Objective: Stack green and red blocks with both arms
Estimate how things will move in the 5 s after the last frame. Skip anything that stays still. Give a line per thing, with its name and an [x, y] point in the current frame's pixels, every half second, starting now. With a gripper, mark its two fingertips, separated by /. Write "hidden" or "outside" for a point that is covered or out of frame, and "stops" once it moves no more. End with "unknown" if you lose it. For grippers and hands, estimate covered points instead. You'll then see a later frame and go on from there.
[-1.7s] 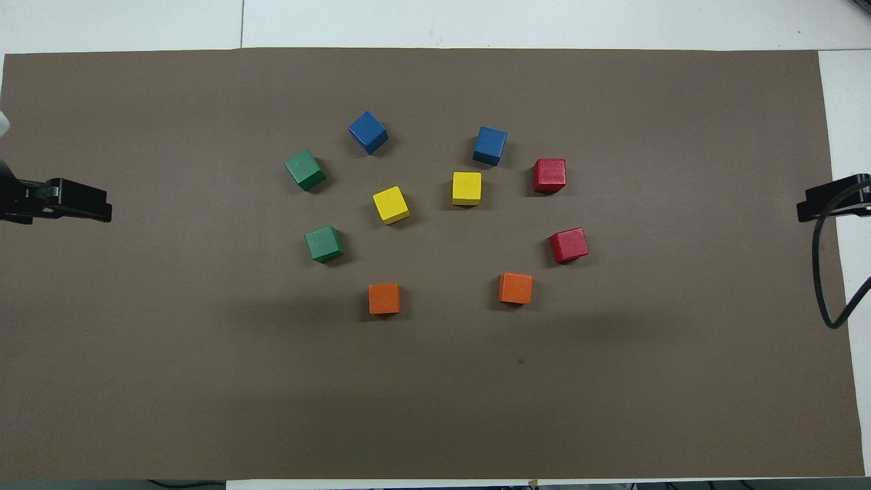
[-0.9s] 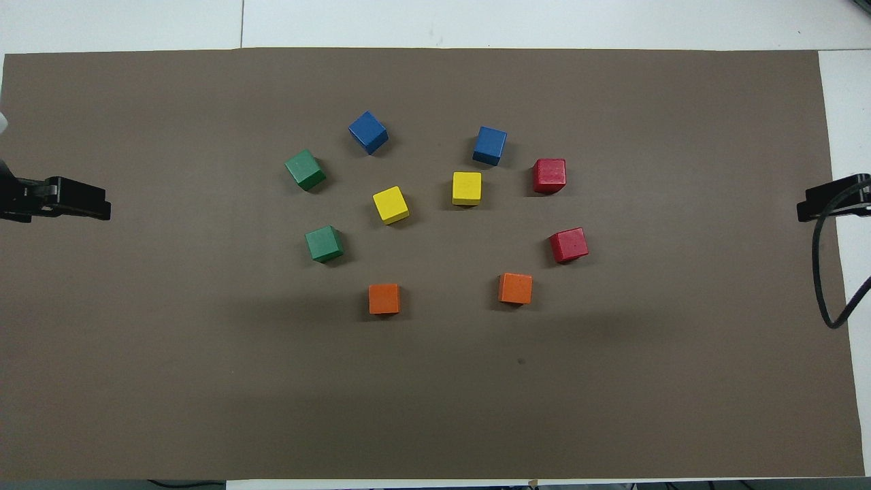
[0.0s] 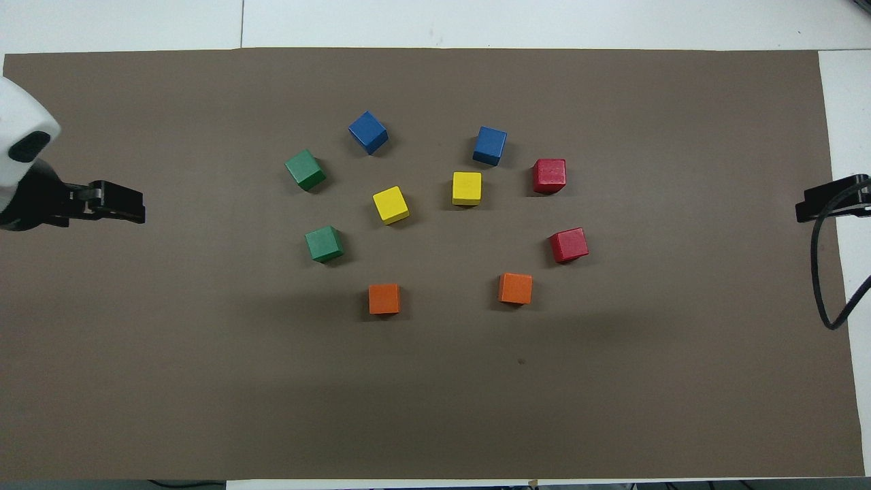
green block: [324, 245] [324, 245] [324, 245] [324, 245] [324, 245] [324, 245] [324, 245] [321, 245] [232, 229] [147, 212] [150, 211]
robot's left gripper: [130, 212]/[58, 216] [269, 212]/[210, 225] [327, 220]/[278, 240] [342, 227]/[296, 247] [342, 232]/[296, 246] [343, 229]/[298, 244] [344, 231]/[299, 246] [332, 236]/[306, 245] [234, 217]/[204, 222] [157, 206]/[127, 210] [165, 206]/[136, 209]
robot's right gripper: outside/[804, 213] outside/[798, 222] [823, 216]/[749, 221] [707, 223]/[645, 230] [650, 233]/[595, 238] [617, 219]/[565, 225] [606, 220]/[556, 227] [598, 234]/[550, 244] [597, 248]/[550, 257] [596, 246]/[551, 255] [590, 246]/[555, 252]

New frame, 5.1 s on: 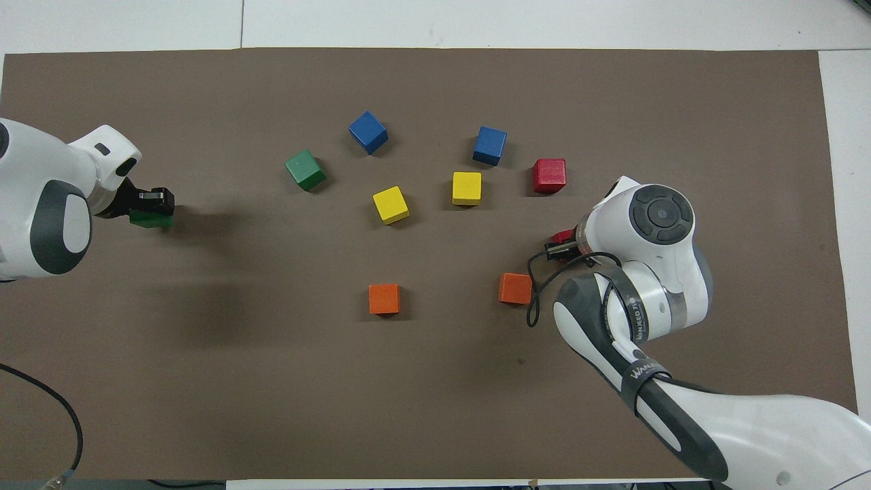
green block: [306, 170] [306, 170] [306, 170] [306, 170] [306, 170] [306, 170] [306, 170] [306, 170] [303, 171] [270, 169] [185, 180]
red block: [569, 245] [575, 240] [684, 212] [681, 224] [676, 235] [672, 242] [671, 242] [673, 242] hidden [674, 242] [674, 242]
robot's left gripper: [166, 207]/[137, 210] [172, 210]/[145, 214] [173, 211]/[144, 215] [175, 200]/[127, 207] [221, 149]/[173, 168] [310, 137]/[268, 164] [310, 139]/[269, 165] [317, 149]/[279, 177] [318, 155]/[286, 178] [285, 158]/[259, 170] [192, 174]/[160, 180]
robot's right gripper: [585, 247]/[558, 252] [600, 231]/[572, 234] [702, 220]/[673, 218] [693, 230]/[665, 230] [686, 242]/[659, 243] [687, 246]/[659, 248] [706, 239]/[658, 243] [715, 194]/[657, 201] [654, 156]/[598, 164] [611, 148]/[558, 155] [585, 161]/[535, 167]

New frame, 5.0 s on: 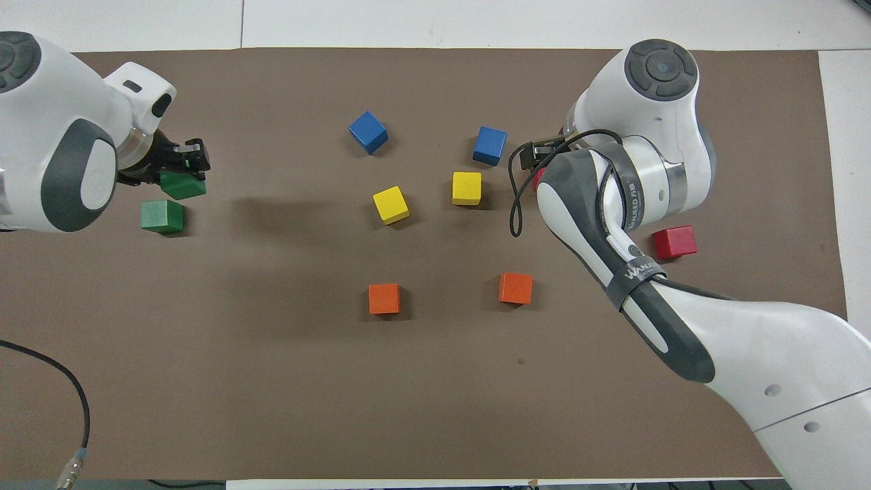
green block: [181, 181] [151, 190] [131, 199] [129, 206] [134, 208] [139, 208] stops
red block: [548, 176] [548, 176] [548, 176] hidden hidden hidden hidden [637, 151] [685, 189] [699, 220] [698, 236]
robot's left gripper: [189, 175]/[157, 181] [158, 188]/[127, 188] [141, 196]/[111, 194] [144, 203]/[114, 203] [149, 201]/[119, 202] [155, 201]/[126, 203] [159, 205]/[131, 207] [157, 205]/[129, 207] [158, 205]/[129, 207] [161, 202]/[110, 205] [125, 206]/[67, 209]
robot's right gripper: [584, 161]/[535, 167] [584, 155]/[536, 159] [584, 162]/[537, 162] [578, 166]/[530, 166] [573, 168]/[526, 168] [567, 173]/[525, 172] [570, 168]/[542, 168] [665, 150]/[632, 149] [728, 190]/[694, 194] [711, 222]/[679, 228] [706, 234]/[676, 239]

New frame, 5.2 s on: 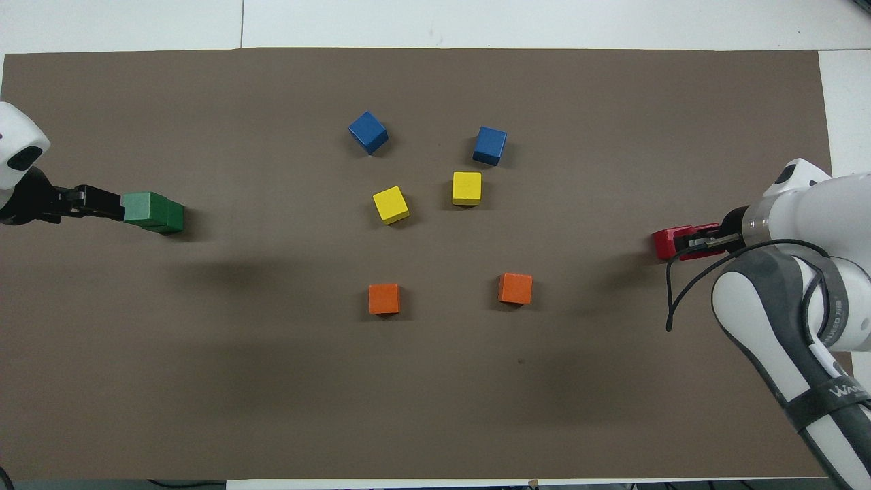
robot's left gripper: [112, 214]/[51, 217] [97, 241]/[29, 243] [119, 241]/[51, 243] [115, 230]/[46, 232] [123, 228]/[56, 230] [124, 229]/[56, 231] [131, 228]/[62, 228] [114, 226]/[41, 225] stops

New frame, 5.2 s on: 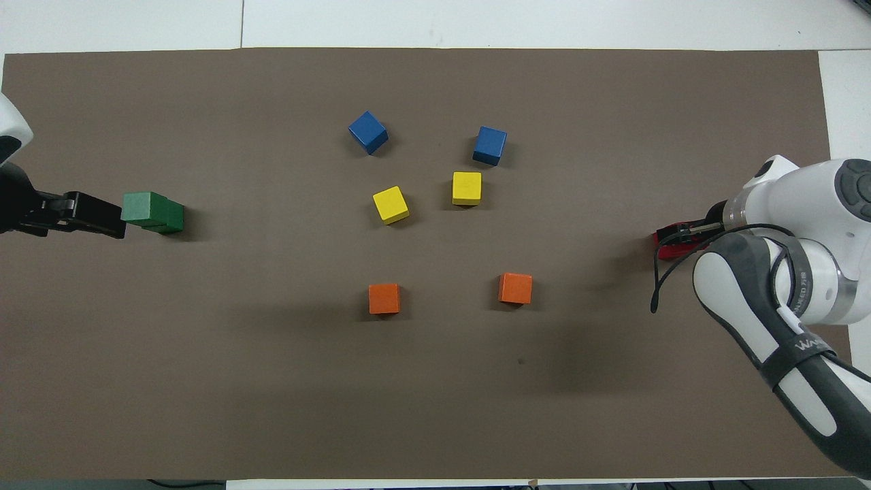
robot's right gripper: [712, 232]/[663, 238] [726, 214]/[674, 217] [798, 196]/[728, 200] [870, 230]/[790, 230] outside/[795, 238] outside/[807, 237] outside/[817, 238] stops

